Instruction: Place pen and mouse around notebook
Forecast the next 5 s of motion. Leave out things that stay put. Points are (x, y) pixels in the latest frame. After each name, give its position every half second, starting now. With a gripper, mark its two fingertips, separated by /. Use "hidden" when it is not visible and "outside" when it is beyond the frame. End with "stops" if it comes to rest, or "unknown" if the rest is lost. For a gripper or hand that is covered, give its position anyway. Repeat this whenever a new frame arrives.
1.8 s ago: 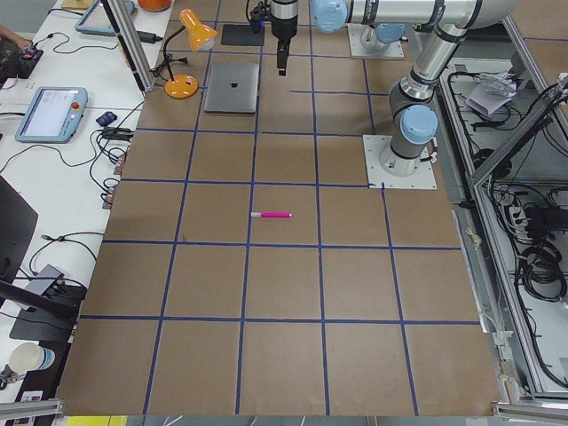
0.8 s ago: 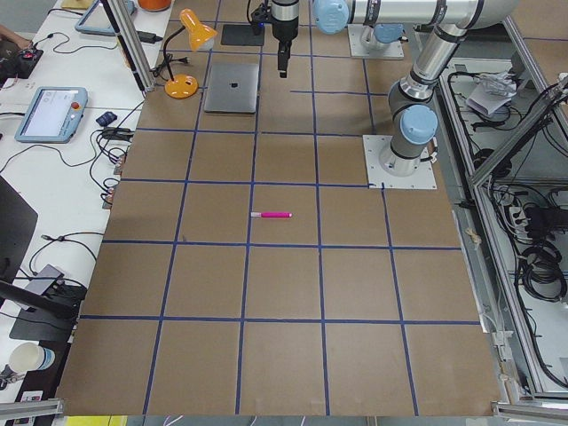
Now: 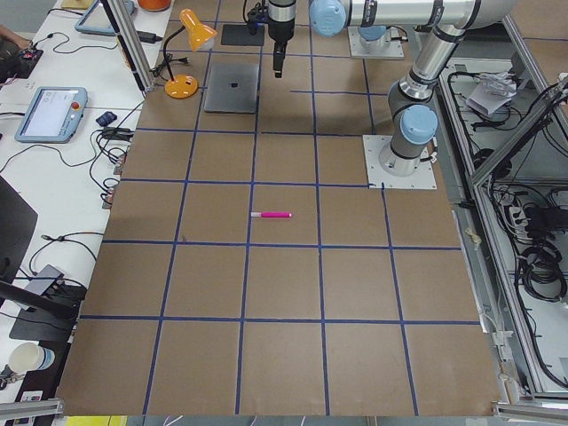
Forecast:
white computer mouse: hidden hidden hidden (285, 11) (285, 10) (277, 10) (263, 10) (249, 10) (241, 21) (237, 30) (237, 31)
robot's left gripper: (279, 78)/(282, 60) (273, 86)/(275, 68) (267, 115)/(268, 95) (267, 157)/(269, 134) (268, 190)/(271, 167) (267, 205)/(270, 183) (270, 219)/(272, 197) (270, 222)/(272, 200) (266, 223)/(267, 202) (265, 217)/(265, 212) (265, 215)/(265, 211)
robot's right gripper: outside (285, 1)/outside (289, 14)/(292, 4) (288, 17)/(290, 7) (287, 16)/(289, 7) (286, 16)/(288, 9) (279, 7)/(280, 0) (254, 10)/(254, 3) (241, 32)/(241, 25) (240, 37)/(241, 30) (241, 32)/(242, 22)

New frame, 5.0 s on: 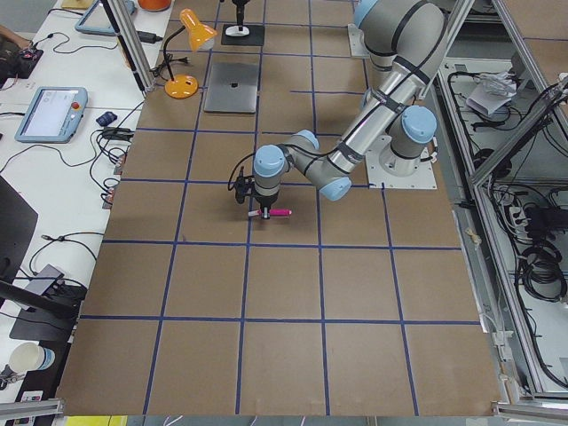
pink pen: (272, 212) (269, 196) (266, 179) (265, 161) (266, 137) (267, 113) (268, 101) (270, 94) stops
robot's left gripper: (265, 215)/(265, 211) (261, 208)/(261, 204) (259, 190)/(258, 186) (256, 165)/(254, 161) (258, 135)/(255, 132) (265, 116)/(262, 114) (267, 108)/(264, 107) (271, 101)/(267, 100) (271, 95)/(267, 94) (275, 94)/(270, 93) (276, 91)/(262, 86)
robot's right gripper: (241, 33)/(242, 22) (250, 6)/outside outside outside outside stops

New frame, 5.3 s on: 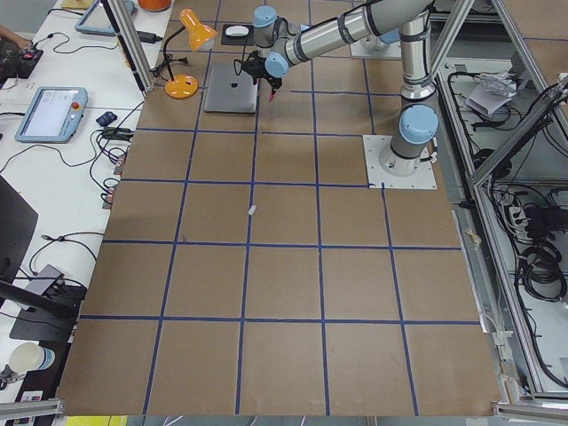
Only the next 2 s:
robot's left gripper: (273, 95)/(256, 86) (263, 106)/(252, 93) (256, 118)/(253, 101) (265, 110)/(264, 92) (279, 86)/(280, 67)

